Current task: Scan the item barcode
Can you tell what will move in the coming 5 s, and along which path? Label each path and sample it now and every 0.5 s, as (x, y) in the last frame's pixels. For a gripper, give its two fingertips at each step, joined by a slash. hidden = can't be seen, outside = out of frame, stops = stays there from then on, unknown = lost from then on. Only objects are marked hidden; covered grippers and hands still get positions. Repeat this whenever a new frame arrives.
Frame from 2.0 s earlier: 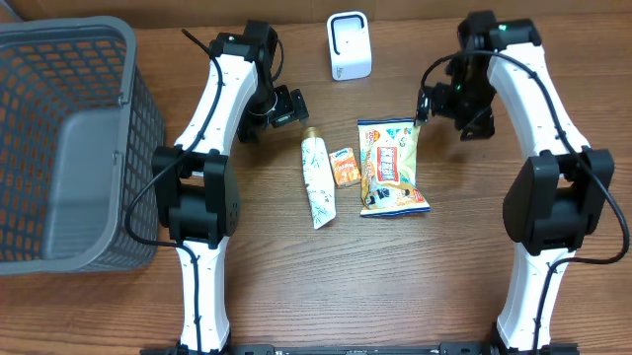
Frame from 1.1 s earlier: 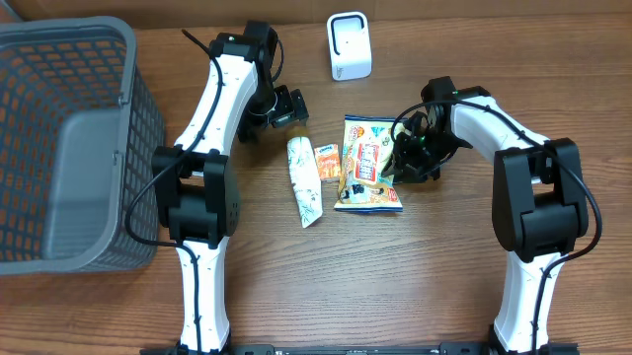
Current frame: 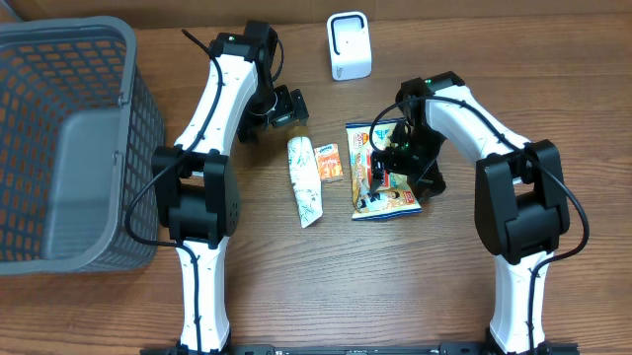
yellow snack bag: (382, 170) (370, 166) (379, 158) (412, 154) (417, 156) (419, 156) (416, 151) (393, 106) (360, 49) (385, 38) (468, 42)
small orange packet: (328, 162) (325, 160) (316, 154) stops
robot's right gripper: (370, 193)/(412, 200) (363, 178)/(382, 185) (408, 177)/(408, 177) (412, 160)/(448, 165) (396, 162)/(441, 170) (393, 149)/(436, 152) (411, 160)/(413, 160) (386, 107)/(387, 108) (346, 48)/(347, 48) (340, 56)/(341, 56) (354, 62)/(354, 62)

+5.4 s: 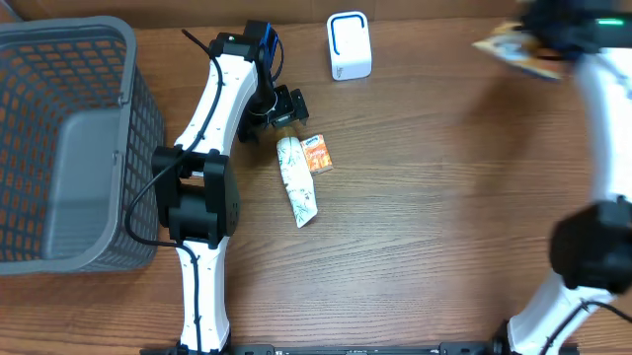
yellow snack bag: (528, 45) (628, 124) hidden hidden hidden hidden hidden hidden hidden hidden hidden
small orange packet: (316, 154) (316, 154) (316, 154) (316, 154) (316, 154) (316, 154) (316, 154) (317, 154) (384, 148) (391, 143) (388, 139)
robot's right gripper: (551, 23)/(551, 23) outside outside outside (555, 47)/(579, 82) (354, 118)/(375, 123) (317, 152)/(337, 154) (318, 158)/(333, 161) (390, 150)/(405, 154) (383, 143)/(409, 148) (392, 145)/(402, 147)

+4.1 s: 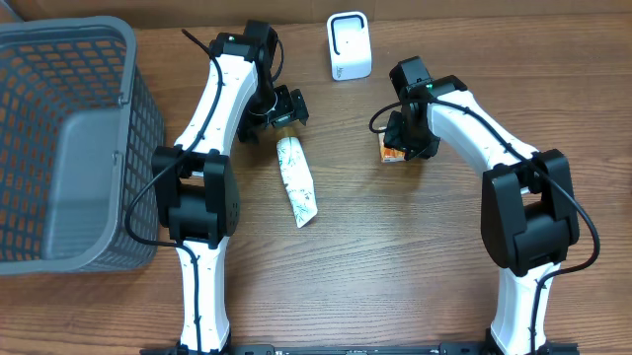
small orange packet: (393, 146) (390, 142) (388, 138) (381, 111) (367, 48) (358, 40) (349, 32) (343, 27) hidden (630, 122) (616, 173)
robot's right gripper: (392, 147)/(411, 152) (384, 140)/(410, 144) (395, 145)/(397, 145) (376, 110)/(376, 110) (374, 57)/(374, 57) (366, 11)/(366, 11) (351, 37)/(351, 37) (358, 31)/(358, 31) (567, 52)/(567, 52) outside (625, 143)/outside

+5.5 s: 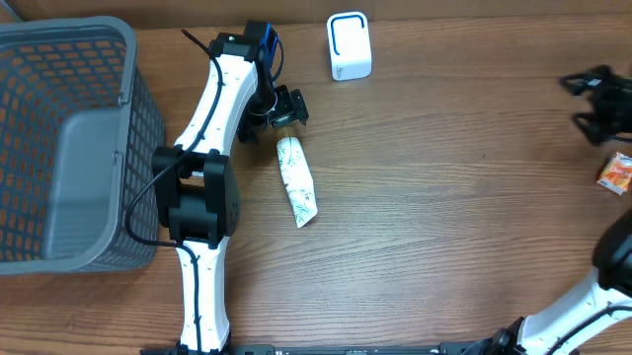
white tube with gold cap: (296, 177) (296, 177) (296, 177) (298, 177) (300, 177) (311, 176) (326, 174) (342, 171) (354, 130) (368, 63) (363, 48)
robot's left gripper: (260, 140)/(301, 123) (260, 140)/(301, 123) (274, 111)/(312, 91) (229, 112)/(265, 89) (212, 119)/(247, 94) stops
robot's right gripper: (550, 80)/(565, 112) (371, 119)/(404, 125) (359, 128)/(389, 135) (305, 159)/(338, 153) (279, 176)/(314, 166) (330, 168)/(343, 166) (329, 155)/(345, 150) (336, 161)/(346, 157) (340, 161)/(344, 159) (362, 53)/(364, 53) (361, 22)/(362, 22)

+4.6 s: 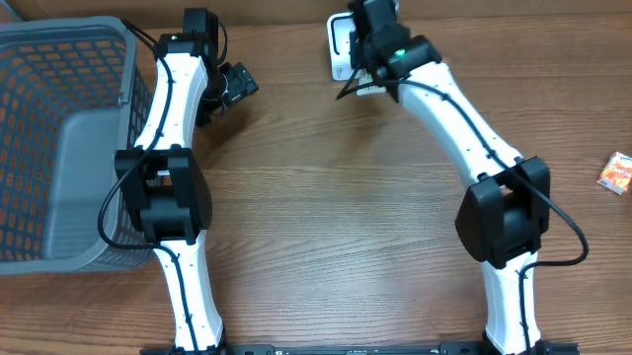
white tube with gold cap: (371, 49) (360, 48) (354, 46) (366, 37) (518, 81) (590, 99) (609, 101) stops
robot's right gripper: (373, 40)/(375, 40) (361, 26)/(361, 26) (357, 27)/(357, 27) (373, 15)/(373, 15) (514, 25)/(514, 25) outside (607, 99)/(611, 104) (601, 51)/(601, 51) (593, 87)/(593, 87) (609, 122)/(609, 122) outside

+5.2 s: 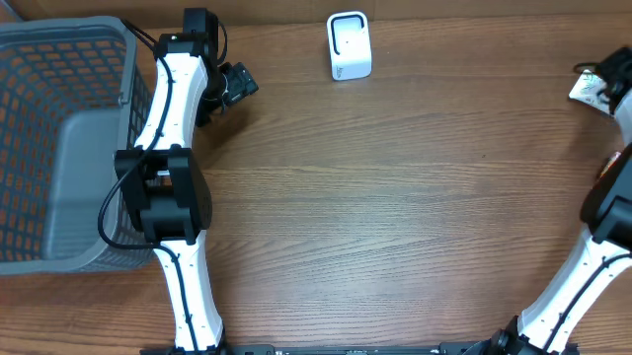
small orange packet: (616, 173) hidden (626, 197) (626, 197) (626, 197) hidden (626, 197) stops
white tube with gold cap: (609, 101) (626, 146) stops
robot's right gripper: (625, 70)/(625, 70) (629, 124)/(629, 124) outside (584, 95)/(599, 117) (511, 196)/(540, 233) (519, 216)/(557, 254) (481, 177)/(528, 181) (444, 211)/(495, 187) (451, 209)/(503, 193) stops

